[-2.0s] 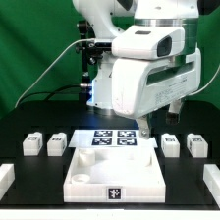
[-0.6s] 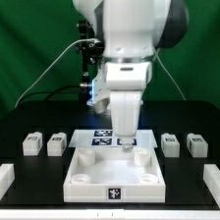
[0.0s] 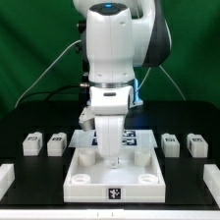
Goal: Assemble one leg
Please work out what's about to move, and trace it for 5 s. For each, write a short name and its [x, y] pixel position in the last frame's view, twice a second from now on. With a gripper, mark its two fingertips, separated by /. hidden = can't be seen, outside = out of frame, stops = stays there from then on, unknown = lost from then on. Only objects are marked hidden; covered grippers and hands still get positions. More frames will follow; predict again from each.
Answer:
white square tabletop: [114, 174] [114, 175] [109, 176] [119, 178] [160, 187] [164, 188] [168, 189] stops
gripper: [113, 165]/[115, 152] [113, 159]/[113, 158] [113, 159]/[113, 158] [120, 161]/[120, 159] [158, 173]/[157, 172] [159, 174]/[158, 172] [159, 179]/[156, 167] [159, 182]/[155, 165] [158, 169]/[160, 153] [180, 139]/[201, 129] [188, 137]/outside

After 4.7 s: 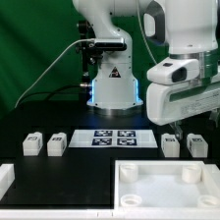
white table leg with tags: [197, 145] [197, 145] [197, 145] [197, 145] [197, 145] [200, 146] [202, 146] [202, 143] [195, 117] [194, 103] [193, 102]
gripper: [184, 138]/[210, 130] [190, 137]/outside [186, 135]/[216, 133] [190, 137]/outside [186, 141]/[216, 140] [191, 144]/[215, 143] [196, 144]/[210, 143] [195, 142]/[209, 141] [186, 105]/[201, 102] [180, 101]/[196, 98] [184, 106]/[201, 103]

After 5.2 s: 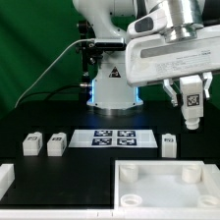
white table leg with tags: [192, 102] [203, 104] [212, 129] [216, 161] [213, 171] [209, 176] [209, 177] [210, 178] stops
gripper: [181, 106]/[198, 103] [192, 108]/[212, 106] [200, 121]/[218, 119] [204, 168]/outside [202, 173]/outside [197, 179]/[216, 177] [200, 180]/[218, 178] [191, 181]/outside [187, 182]/outside [190, 166]/outside [192, 165]/outside

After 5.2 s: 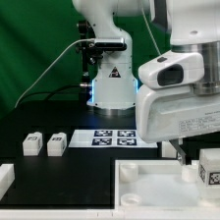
gripper: [189, 164]/outside [189, 171]/outside [197, 169]/[218, 166] [207, 164]/outside [210, 166]/[217, 173] [216, 166]/[218, 175] [199, 163]/outside [190, 167]/outside [203, 168]/outside [214, 166]/outside [214, 168]/outside

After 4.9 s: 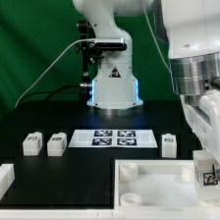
white table leg with tags: [208, 179] [211, 179] [211, 179] [212, 179] [210, 178] [210, 180] stops
gripper: [215, 168]/outside [200, 163]/outside [195, 171]/outside [208, 171]/outside [212, 170]/outside [211, 171]/[218, 180] [198, 168]/outside [189, 172]/outside [201, 173]/outside [203, 170]/[216, 178] [203, 169]/[206, 179]

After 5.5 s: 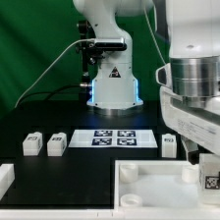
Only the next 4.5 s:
gripper: [197, 165]/outside [188, 171]/outside [198, 172]/outside [206, 171]/[218, 181] [210, 172]/[214, 183] [200, 168]/outside [188, 174]/outside [199, 177]/outside [206, 175]/outside [215, 176]/[217, 187]

